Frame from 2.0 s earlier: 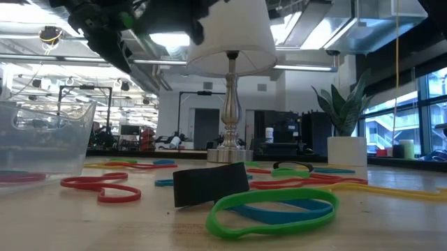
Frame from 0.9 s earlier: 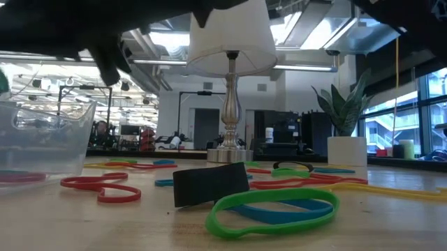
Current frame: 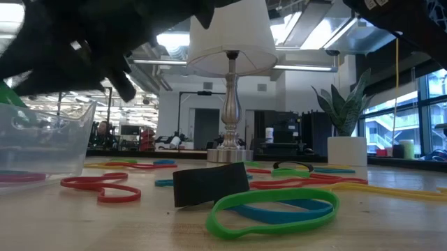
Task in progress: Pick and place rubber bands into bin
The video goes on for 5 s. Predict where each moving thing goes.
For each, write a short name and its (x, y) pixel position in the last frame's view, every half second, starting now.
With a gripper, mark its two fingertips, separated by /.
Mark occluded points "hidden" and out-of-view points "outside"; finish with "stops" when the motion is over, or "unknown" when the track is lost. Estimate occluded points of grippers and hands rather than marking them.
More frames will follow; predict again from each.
green rubber band: (9, 98) (24, 171) stops
robot's left gripper: (129, 71)/(129, 71) (129, 71)/(129, 71) (129, 71)/(129, 71) (129, 71)/(129, 71) (129, 71)/(129, 71) (129, 71)/(129, 71) (141, 83)/(141, 83) (133, 112)/(132, 112) (148, 157)/(144, 159) (139, 152)/(138, 153) (163, 77)/(163, 77)
robot's right gripper: outside/(10, 92) (3, 62)/(24, 72) (135, 43)/(136, 44) (255, 105)/(255, 105) (336, 98)/(336, 98) (335, 91)/(335, 92) (327, 89)/(327, 89) (338, 101)/(338, 101) (351, 111)/(351, 111) stops

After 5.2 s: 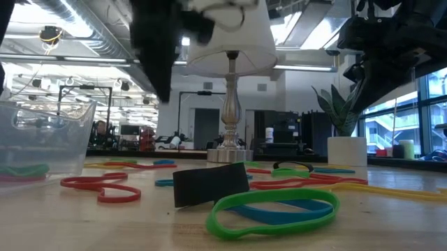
red rubber band: (138, 165) (140, 165) (142, 165) (153, 144) (100, 69) (40, 73) (38, 123) (22, 151) (9, 170) stops
robot's left gripper: (163, 108)/(163, 109) (150, 159)/(154, 161) (147, 166)/(147, 166) (158, 117)/(158, 117) outside outside outside outside outside outside outside
robot's right gripper: (353, 112)/(353, 112) (353, 112)/(352, 112) (352, 112)/(352, 112) (350, 110)/(350, 110) (341, 103)/(341, 103) (337, 100)/(337, 100) (334, 97)/(334, 97) (335, 97)/(334, 97) (335, 97)/(335, 97) (335, 97)/(335, 97) (332, 94)/(332, 95)

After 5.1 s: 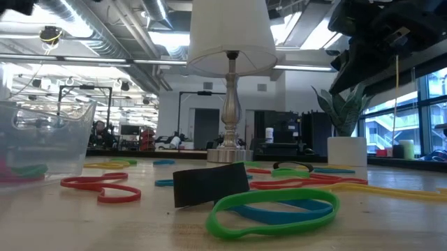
black rubber band: (293, 167) (293, 167) (293, 167) (293, 167) (293, 167) (267, 134) (219, 72) (149, 45) (33, 88) (5, 136) (8, 155)
robot's left gripper: outside (172, 36)/(175, 31) (173, 68)/(173, 68) (133, 72)/(133, 72) (118, 65)/(118, 65) (117, 65)/(117, 64) (111, 70)/(111, 70) (96, 52)/(95, 52) (88, 41)/(88, 41) stops
robot's right gripper: (330, 92)/(330, 92) (306, 63)/(306, 63) (292, 81)/(292, 81) (294, 132)/(296, 132) (287, 162)/(293, 161) (298, 167)/(298, 166) (284, 87)/(285, 88) outside outside/(0, 67) outside/(6, 92) outside/(27, 33)

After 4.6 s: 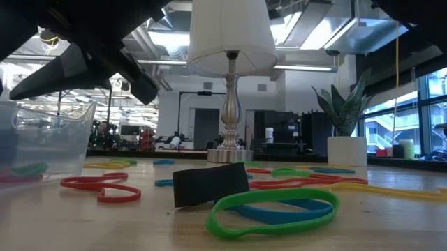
robot's left gripper: (88, 41)/(88, 41) (90, 45)/(89, 44) (95, 56)/(95, 56) (134, 81)/(134, 81) (162, 119)/(164, 118) (156, 128)/(162, 127) (166, 159)/(172, 160) (165, 158)/(165, 158) (150, 82)/(150, 82) (174, 105)/(176, 105) (165, 153)/(173, 154)
robot's right gripper: outside/(11, 94) (42, 18)/(52, 25) (151, 90)/(152, 90) (289, 105)/(289, 105) (368, 95)/(368, 95) (388, 100)/(388, 100) (370, 98)/(370, 98) (358, 89)/(358, 89) (359, 88)/(358, 90) (359, 87)/(358, 89) (354, 84)/(354, 86)

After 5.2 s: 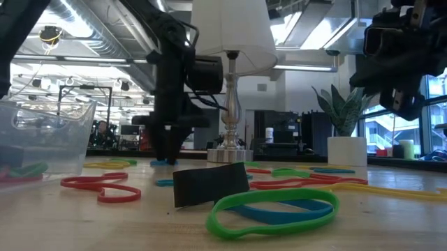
blue rubber band: (163, 163) (163, 162) (156, 84) (82, 74) (8, 65) (16, 100) (10, 166) stops
robot's left gripper: (160, 166)/(168, 168) (163, 163)/(164, 163) (158, 83)/(158, 83) (58, 36)/(58, 36) outside outside outside outside (54, 3)/(53, 3) outside (110, 22)/(110, 22)
robot's right gripper: (350, 82)/(350, 84) (349, 82)/(348, 84) (349, 84)/(349, 85) (350, 85)/(349, 86) (346, 84)/(346, 86) (347, 86)/(347, 86) (347, 85)/(346, 87) (353, 58)/(353, 58) outside outside outside

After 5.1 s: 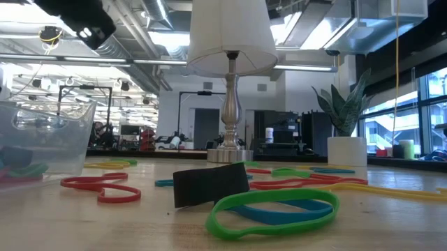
yellow rubber band: hidden hidden hidden (86, 15) (58, 69) (29, 127) (17, 155) stops
robot's left gripper: (108, 23)/(108, 23) (103, 30)/(102, 30) (95, 47)/(95, 47) (92, 36)/(92, 36) (89, 29)/(88, 29) (87, 29)/(87, 29) (81, 33)/(81, 33) (101, 38)/(100, 38) (181, 58)/(181, 58) (278, 86)/(279, 86) (288, 166)/(295, 165)
robot's right gripper: outside outside outside outside (7, 85)/(8, 85) (3, 88)/(30, 98) (82, 21)/(89, 27) (192, 28)/(193, 31) (342, 36)/(342, 36) (393, 84)/(392, 85) (410, 85)/(409, 86)

